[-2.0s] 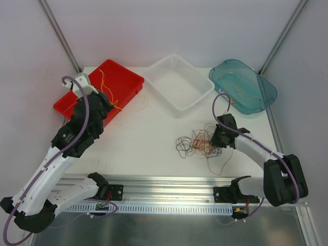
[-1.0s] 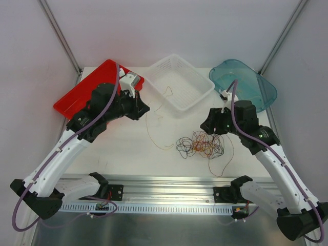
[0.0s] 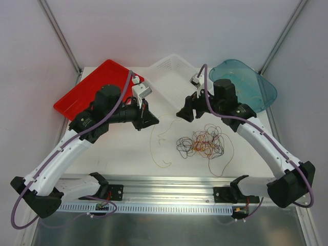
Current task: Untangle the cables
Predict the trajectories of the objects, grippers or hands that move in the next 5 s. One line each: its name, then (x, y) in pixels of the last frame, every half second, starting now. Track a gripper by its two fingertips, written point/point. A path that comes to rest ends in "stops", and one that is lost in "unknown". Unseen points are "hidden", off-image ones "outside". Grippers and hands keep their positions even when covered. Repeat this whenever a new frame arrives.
yellow cable: (162, 140) (164, 138) (182, 110) (216, 83) (243, 71) (242, 77) (240, 82) stops
yellow cable: (202, 146) (202, 146) (202, 146) (202, 146) (202, 146) (202, 146) (202, 146) (202, 146) (202, 146) (187, 145) (165, 144)
yellow cable: (201, 147) (201, 147) (201, 147) (201, 147) (201, 147) (201, 147) (201, 147) (201, 147) (201, 147) (185, 146) (163, 146)
tangle of red and black cables: (204, 145) (204, 145) (204, 145) (204, 145) (204, 145) (204, 145) (204, 145) (204, 145) (204, 145) (188, 144) (166, 144)
robot's left gripper: (159, 120)/(159, 121) (158, 122)/(159, 123) (148, 119)/(158, 127) (134, 116)/(150, 125) (121, 119)/(139, 124) (121, 120)/(139, 126) (121, 121)/(139, 126) (123, 119)/(141, 124) (140, 126)/(156, 132) (145, 141)/(160, 145) (143, 144)/(159, 144)
robot's right gripper: (177, 114)/(184, 106) (177, 111)/(177, 111) (193, 95)/(193, 95) (244, 71)/(244, 71) (268, 54)/(268, 54) (256, 70)/(256, 70) (259, 85)/(265, 93) (247, 79)/(258, 87) (211, 138)/(223, 143) (174, 146)/(183, 145) (177, 143)/(185, 142)

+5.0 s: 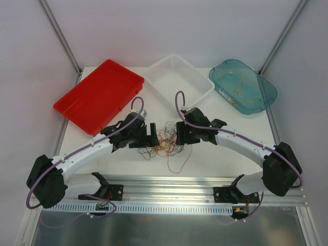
yellow cable: (164, 144) (164, 144) (164, 145) (168, 144) (172, 140) (175, 136) (198, 130) (220, 120) (227, 118) (234, 100) (241, 90)
yellow cable: (162, 146) (162, 146) (162, 146) (166, 146) (165, 144) (164, 142) (160, 139) (152, 137) (146, 137) stops
tangle of red and black cables: (165, 143) (165, 143) (165, 143) (167, 144) (166, 142) (165, 139) (162, 137) (153, 135) (147, 134) stops
robot's left gripper: (143, 145)/(159, 144) (149, 144)/(157, 143) (154, 143)/(155, 143) (154, 144)/(156, 143) (153, 146)/(166, 142) (155, 145)/(161, 143) (152, 141)/(157, 139) (133, 136)/(139, 132) (129, 137)/(141, 132) (120, 127)/(138, 123) (112, 129)/(131, 129)
robot's right gripper: (177, 143)/(185, 142) (167, 143)/(175, 144) (168, 146)/(170, 147) (175, 140)/(175, 140) (175, 141)/(175, 141) (181, 139)/(181, 139) (217, 116)/(217, 116) (255, 103)/(255, 103) (239, 111)/(239, 111) (242, 91)/(242, 91) (264, 55)/(264, 55)

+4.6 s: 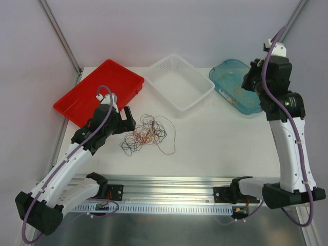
yellow cable: (146, 137) (146, 137) (146, 137) (146, 137) (146, 137) (146, 137) (146, 138) (146, 138) (146, 139) (149, 138) (158, 127)
robot's left gripper: (116, 125)/(135, 122) (112, 129)/(131, 129) (114, 131)/(133, 131) (116, 132)/(135, 132) (124, 136)/(141, 135) (129, 138)/(142, 136) (138, 137)/(146, 136) (139, 137)/(147, 136) (139, 139)/(147, 137) (138, 140)/(146, 138) (135, 141)/(143, 138)
robot's right gripper: (247, 77)/(247, 77) (266, 56)/(266, 56) (249, 84)/(255, 90) (238, 78)/(250, 85) (181, 132)/(192, 129) (160, 144)/(167, 138) (153, 142)/(158, 137) (151, 142)/(154, 139) (150, 144)/(152, 141) (152, 144)/(152, 144) (162, 130)/(162, 130)

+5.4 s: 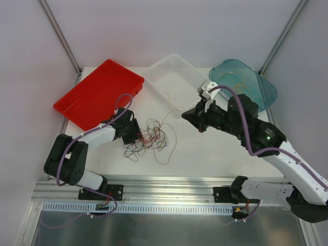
yellow cable: (168, 112) (226, 93) (233, 92) (240, 91) stops
tangle of red and black cables: (150, 141) (150, 141) (150, 141) (150, 141) (150, 141) (150, 141) (150, 141) (150, 141) (156, 140) (170, 141) (178, 142)
robot's left gripper: (135, 141)/(143, 138) (135, 141)/(143, 138) (131, 139)/(144, 134) (120, 135)/(137, 133) (112, 133)/(130, 132) (114, 134)/(132, 134) (120, 138)/(137, 138) (130, 142)/(147, 143) (131, 141)/(149, 138) (136, 143)/(152, 139) (160, 131)/(176, 131)
robot's right gripper: (183, 114)/(183, 114) (227, 97)/(227, 97) (224, 92)/(224, 92) (247, 74)/(247, 74) (252, 78)/(254, 79) (241, 92)/(250, 97) (194, 124)/(203, 125) (173, 140)/(180, 141) (179, 135)/(179, 135) (200, 118)/(200, 118) (198, 126)/(198, 126)

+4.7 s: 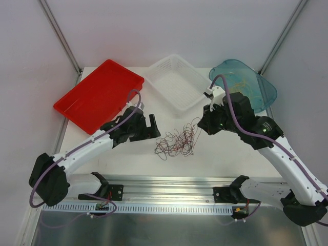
tangle of red and black cables: (178, 141) (179, 143) (177, 141) (167, 134) (164, 130) (162, 134) (155, 148) (156, 155) (156, 156) (156, 157) (153, 155)
robot's left gripper: (143, 137)/(160, 134) (175, 133)/(191, 135) (175, 138)/(190, 136) (145, 138)/(159, 131) (131, 137)/(144, 129) (117, 140)/(132, 132) (118, 138)/(133, 130) (128, 145)/(143, 140) (141, 156)/(157, 153) (142, 156)/(157, 153) (141, 154)/(155, 151)
robot's right gripper: (199, 124)/(199, 124) (196, 126)/(196, 126) (202, 123)/(202, 123) (235, 113)/(235, 113) (265, 109)/(265, 109) (279, 112)/(279, 112) (230, 133)/(231, 133) (209, 140)/(221, 138) (182, 155)/(190, 152) (169, 163)/(175, 162) (179, 159)/(179, 159)

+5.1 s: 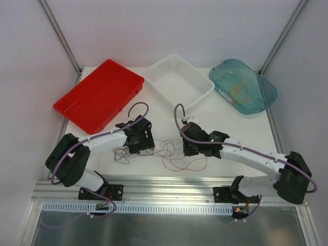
tangle of red and black cables: (152, 154) (148, 150) (146, 149) (144, 151) (143, 152) (141, 152) (139, 152) (142, 150) (149, 143) (153, 140) (150, 145)
robot's left gripper: (139, 152)/(153, 148) (135, 148)/(148, 143) (133, 148)/(146, 142) (130, 139)/(146, 133) (128, 148)/(143, 141) (128, 152)/(141, 145) (129, 153)/(139, 148) (130, 152)/(138, 148) (129, 149)/(137, 145) (124, 147)/(132, 142) (123, 148)/(129, 144)
robot's right gripper: (185, 151)/(185, 151) (223, 120)/(223, 120) (209, 136)/(209, 136) (208, 141)/(218, 139) (168, 142)/(177, 140) (155, 149)/(163, 149) (152, 149)/(154, 149) (160, 145)/(160, 145) (210, 120)/(210, 120) (251, 94)/(251, 94) (223, 127)/(229, 128)

